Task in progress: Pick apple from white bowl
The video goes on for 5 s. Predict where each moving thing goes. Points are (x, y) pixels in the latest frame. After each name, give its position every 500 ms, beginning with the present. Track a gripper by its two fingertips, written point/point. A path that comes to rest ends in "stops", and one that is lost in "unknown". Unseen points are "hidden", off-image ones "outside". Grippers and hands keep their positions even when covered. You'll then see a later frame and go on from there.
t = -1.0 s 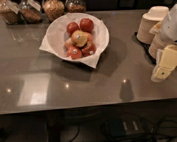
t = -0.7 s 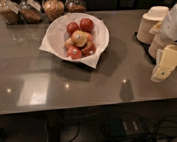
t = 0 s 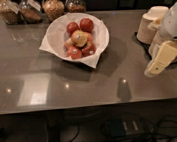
robot gripper: (148, 74)/(149, 27) (126, 63)/(134, 19) (105, 56)/(117, 15) (89, 52)/(103, 12) (82, 50)/(95, 9) (79, 49)/(91, 14) (76, 44)/(82, 23) (74, 45)/(81, 25) (74, 46)/(82, 26) (75, 47)/(82, 28) (76, 45)/(82, 31)

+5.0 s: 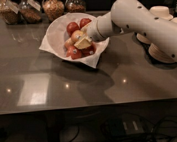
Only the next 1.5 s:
yellow-red apple with sticker: (79, 38) (79, 37) (79, 36) (77, 32)
robot gripper: (76, 45)/(82, 31) (76, 45)/(82, 31) (75, 44)/(82, 29) (75, 41)/(81, 25)

